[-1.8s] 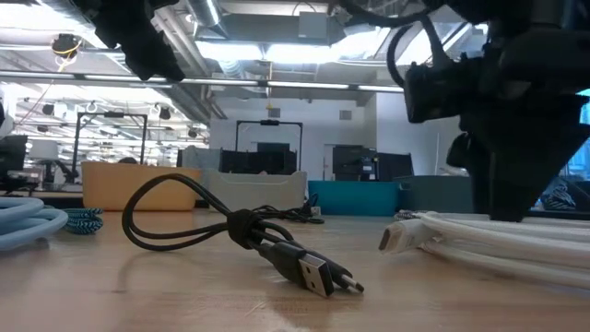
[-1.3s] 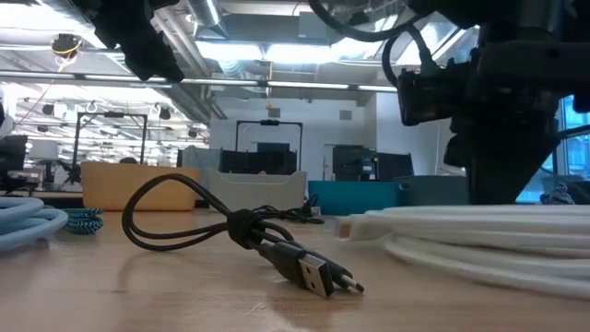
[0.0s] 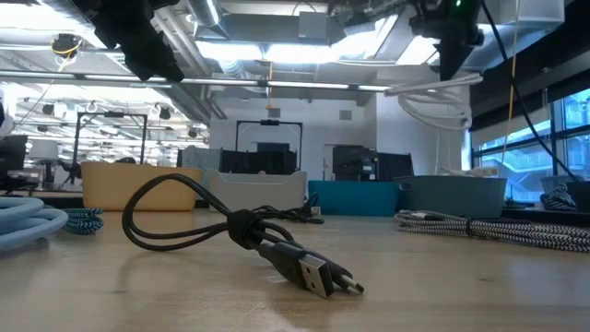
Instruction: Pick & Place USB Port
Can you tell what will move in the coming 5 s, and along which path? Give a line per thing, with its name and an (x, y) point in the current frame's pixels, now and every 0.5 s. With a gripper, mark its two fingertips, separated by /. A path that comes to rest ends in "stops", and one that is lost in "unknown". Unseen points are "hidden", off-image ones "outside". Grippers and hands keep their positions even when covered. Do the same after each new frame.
white coiled cable: (435, 101) (443, 130) (437, 157) (440, 169) stops
black folded cable: (475, 219) (475, 219) (475, 219) (475, 219) (475, 219) (475, 219) (475, 219) (475, 219) (475, 219) (473, 217) (436, 141)
robot's left gripper: (181, 79)/(174, 67) (181, 79)/(174, 67) (181, 79)/(174, 67) (181, 79)/(174, 67) (181, 79)/(174, 67) (181, 79)/(174, 67) (189, 70)/(181, 59) (196, 61)/(189, 48) (205, 57)/(200, 44) (206, 64)/(201, 53) (218, 58)/(216, 49)
robot's right gripper: (444, 85)/(444, 85) (450, 116)/(451, 116) (446, 152)/(446, 152) (445, 163)/(446, 163) (438, 156)/(443, 156) (419, 58)/(422, 65) (429, 91)/(431, 103) (455, 170)/(457, 174) (445, 207)/(447, 209) (448, 230)/(449, 229) (437, 160)/(437, 161)

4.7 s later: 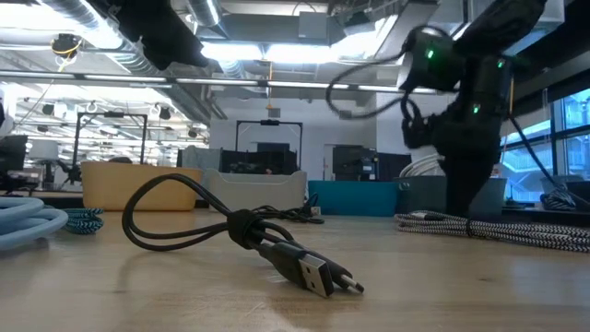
black folded cable: (472, 216) (412, 91) (365, 9) (339, 7) (332, 12) (325, 17) (292, 69) (265, 143) (267, 177) hidden hidden
robot's left gripper: (207, 64)/(202, 54) (241, 26)/(240, 15) (286, 4)/outside outside outside outside (297, 64)/(297, 64) (270, 146)/(270, 147) (268, 191)/(268, 191) (264, 184)/(263, 191) (272, 158)/(267, 156)
robot's right gripper: (449, 220)/(449, 220) (395, 89)/(395, 90) outside outside outside outside/(323, 7) (414, 65)/(421, 69) stops

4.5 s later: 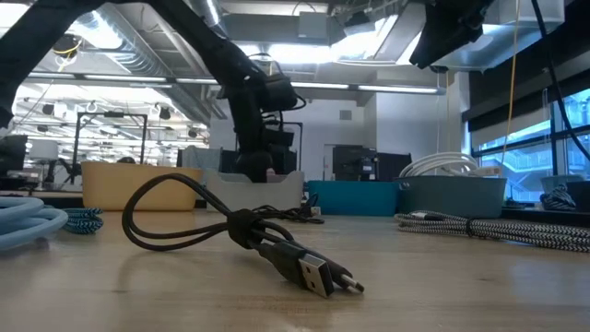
thin black bundled cable: (287, 212) (287, 212) (287, 212) (288, 213) (314, 141) (346, 47) (345, 29) (341, 30) (341, 25) (340, 26) (376, 52)
robot's left gripper: (264, 184)/(263, 191) (272, 158)/(267, 156) (286, 183)/(271, 187) (280, 225)/(269, 230) (307, 158)/(306, 158) (360, 12)/(360, 11) (345, 33)/(344, 32) (345, 26)/(344, 25) (346, 16)/(345, 15) (345, 17)/(344, 15) (340, 62)/(330, 42)
robot's right gripper: (412, 63)/(419, 67) (412, 64)/(419, 68) (412, 63)/(419, 67) (412, 63)/(419, 68) (412, 63)/(420, 68) (414, 60)/(420, 66) (397, 23)/(404, 32) outside (338, 5)/(344, 15) (334, 14)/(336, 15) (374, 42)/(375, 42)

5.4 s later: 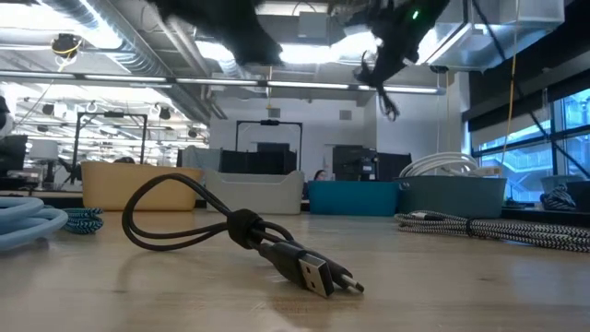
thin black bundled cable: (377, 86) (350, 134) hidden hidden hidden hidden hidden hidden hidden hidden hidden
light blue coiled cable: (22, 222) (22, 222) (22, 222) (22, 222) (22, 222) (22, 222) (22, 222) (22, 222) (22, 222) (22, 222) (25, 169)
robot's left gripper: (283, 64)/(283, 55) (253, 21)/(249, 7) (248, 28)/(243, 13) (246, 30)/(242, 15) (243, 35)/(238, 19) (175, 87)/(162, 67) (52, 124)/(22, 92) (38, 108)/(2, 71) (16, 147)/outside (10, 214)/outside outside
robot's right gripper: (370, 87)/(371, 87) (345, 134)/(346, 134) (350, 182)/(350, 182) (353, 193)/(353, 192) (343, 173)/(347, 171) (321, 94)/(323, 99) (338, 85)/(339, 89) (335, 84)/(337, 87) (325, 80)/(327, 83) stops

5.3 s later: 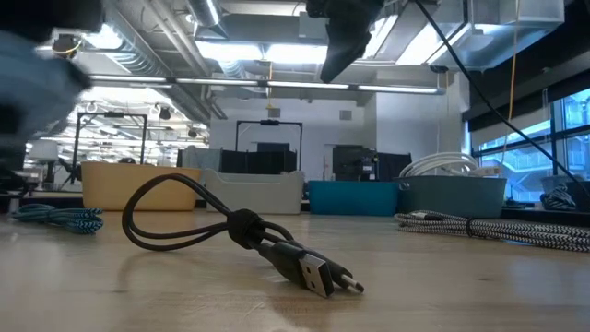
light blue coiled cable: (29, 89) (142, 107) (163, 125) hidden hidden hidden hidden hidden hidden hidden hidden
robot's left gripper: (26, 140)/(20, 138) (165, 92)/(166, 93) (155, 108)/(156, 109) (147, 139)/(148, 140) (145, 163)/(147, 167) (147, 151)/(150, 163) (148, 155)/(149, 164) (162, 138)/(164, 141) (143, 104)/(137, 87) (149, 97)/(141, 81) (157, 100)/(152, 88)
robot's right gripper: (324, 79)/(326, 82) (316, 75)/(318, 78) (315, 75)/(317, 78) (318, 76)/(319, 79) (321, 78)/(323, 81) (324, 80)/(326, 82) (324, 80)/(326, 82) (348, 85)/(348, 89) (367, 59)/(360, 73) (346, 51)/(344, 79) (349, 62)/(344, 92)

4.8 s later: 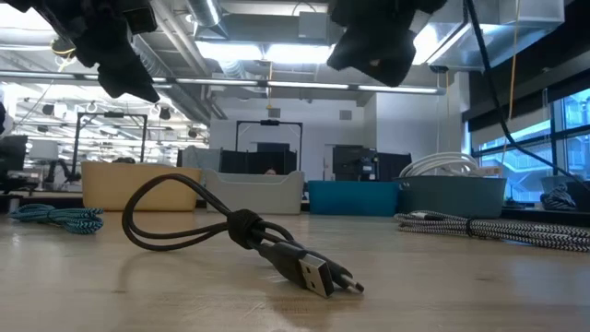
black USB cable with strap: (240, 232) (240, 232) (240, 232) (216, 233) (194, 223) (242, 168) (289, 113) (312, 84) (316, 79) (327, 80) (364, 97)
robot's left gripper: (157, 100)/(152, 88) (172, 52)/(158, 28) (182, 131)/(147, 117) (173, 212)/(132, 210) (186, 213)/(151, 215) (155, 218)/(154, 218) (246, 122)/(245, 122) (276, 88)/(276, 88) (276, 89)/(276, 89) (283, 75)/(283, 75) (284, 72)/(284, 72)
robot's right gripper: (339, 22)/(334, 63) (420, 126)/(418, 125) (440, 124)/(438, 121) (434, 122)/(433, 120) (430, 121)/(430, 119) (427, 120)/(427, 117) (419, 117)/(420, 115) (335, 50)/(338, 63) (314, 61)/(322, 71) (312, 65)/(321, 75) (324, 79)/(325, 80)

